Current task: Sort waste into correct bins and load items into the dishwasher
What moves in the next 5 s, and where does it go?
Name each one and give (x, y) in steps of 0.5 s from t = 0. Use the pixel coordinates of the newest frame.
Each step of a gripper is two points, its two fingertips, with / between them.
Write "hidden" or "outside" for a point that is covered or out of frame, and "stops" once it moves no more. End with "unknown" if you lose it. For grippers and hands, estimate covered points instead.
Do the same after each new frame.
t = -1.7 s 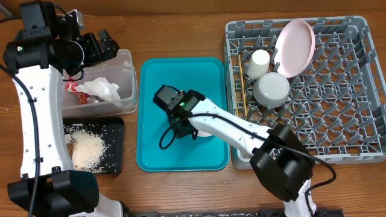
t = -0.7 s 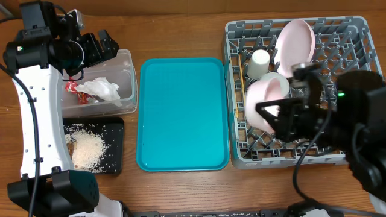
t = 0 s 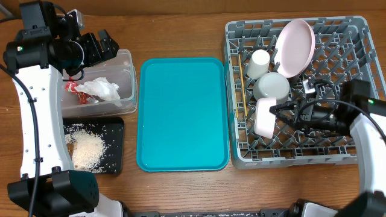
small pink bowl: (265, 118) (271, 124) (277, 131) (279, 134) stops
robot's right gripper: (271, 111)/(271, 111) (275, 108)/(275, 108) (300, 109)/(302, 112) (316, 95)/(324, 105) (263, 91)/(292, 91) (256, 95)/(286, 92) (256, 95)/(287, 91) (272, 92)/(308, 86) (307, 125)/(353, 115) (325, 165)/(374, 152) (287, 123)/(327, 112)

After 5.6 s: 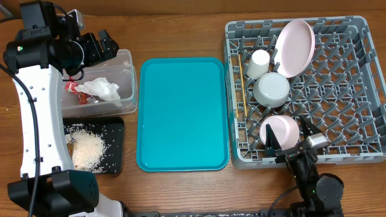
robot's left gripper: (91, 60)/(118, 47) (91, 60)/(118, 47) (91, 60)/(118, 47) (92, 63)/(120, 50) (110, 147)/(138, 137) (102, 125)/(131, 121) (106, 129)/(136, 126) stops

